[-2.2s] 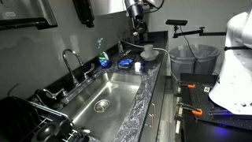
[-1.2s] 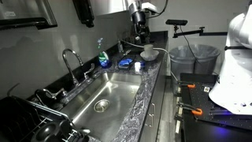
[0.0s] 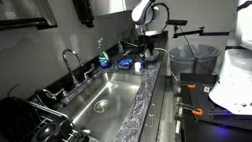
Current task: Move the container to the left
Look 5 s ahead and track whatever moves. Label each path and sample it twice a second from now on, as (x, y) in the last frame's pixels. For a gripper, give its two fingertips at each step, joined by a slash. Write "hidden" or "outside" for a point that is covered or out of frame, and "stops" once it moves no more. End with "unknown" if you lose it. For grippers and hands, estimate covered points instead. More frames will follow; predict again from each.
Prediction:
blue sponge: (141, 64) (141, 64) (141, 64) (141, 64) (141, 64) (141, 64) (141, 64) (141, 64) (140, 64) (140, 62) (139, 59)
gripper: (151, 56)/(145, 59) (151, 56)/(144, 59) (149, 54)/(144, 58) (148, 56)/(147, 60) (148, 57)/(147, 61) (145, 57)/(144, 61) (144, 59)/(143, 63) (143, 61)/(142, 65) (142, 62)/(141, 65) (141, 61)/(141, 64) (141, 56)/(140, 59)

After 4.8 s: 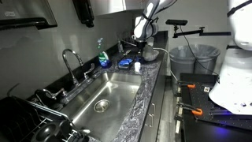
blue sponge: (140, 60) (137, 58) (132, 56) (129, 57) (127, 59) stops
gripper: (141, 57)/(140, 61) (139, 55)/(137, 58) (135, 54)/(133, 57) (132, 55)/(129, 58) (130, 57)/(127, 59) (129, 58)/(127, 61) (129, 56)/(125, 60) (129, 52)/(126, 56) (134, 55)/(132, 56) (135, 59)/(135, 59) (132, 64)/(132, 64)

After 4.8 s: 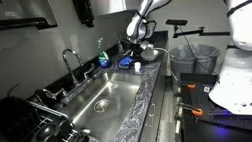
blue sponge: (127, 60) (127, 60) (126, 60) (125, 59) (124, 59) stops
dark container with blue sponge: (126, 64) (126, 64) (125, 63) (123, 63) (123, 62) (122, 62) stops
gripper: (133, 62)/(133, 62) (132, 65)/(132, 65) (132, 64)/(132, 64) (131, 63)/(131, 63) (129, 60)/(129, 60) (128, 58)/(128, 58) (133, 54)/(133, 54) (135, 57)/(135, 57) (133, 60)/(133, 60) (130, 61)/(130, 61) (129, 62)/(129, 62)

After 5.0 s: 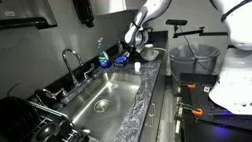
blue sponge: (122, 58) (122, 58) (121, 58) (120, 57) (118, 57) (116, 57) (115, 57) (114, 56) (114, 56) stops
dark container with blue sponge: (121, 61) (121, 61) (120, 61) (119, 60) (116, 60) (114, 60) (114, 60) (113, 60) (112, 60) stops
gripper: (129, 62)/(129, 62) (129, 62)/(129, 62) (128, 62)/(128, 62) (126, 61)/(126, 61) (124, 61)/(124, 61) (121, 61)/(121, 61) (121, 60)/(121, 60) (121, 60)/(121, 60) (119, 59)/(119, 59) stops

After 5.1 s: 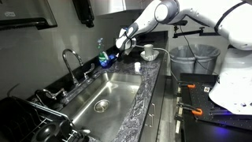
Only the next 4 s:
gripper: (118, 60)/(118, 60) (118, 59)/(118, 59) (118, 59)/(118, 59) (118, 59)/(117, 59) (119, 59)/(119, 60) (123, 59)/(123, 59) (125, 56)/(125, 56) (127, 55)/(127, 56) (128, 52)/(128, 56)

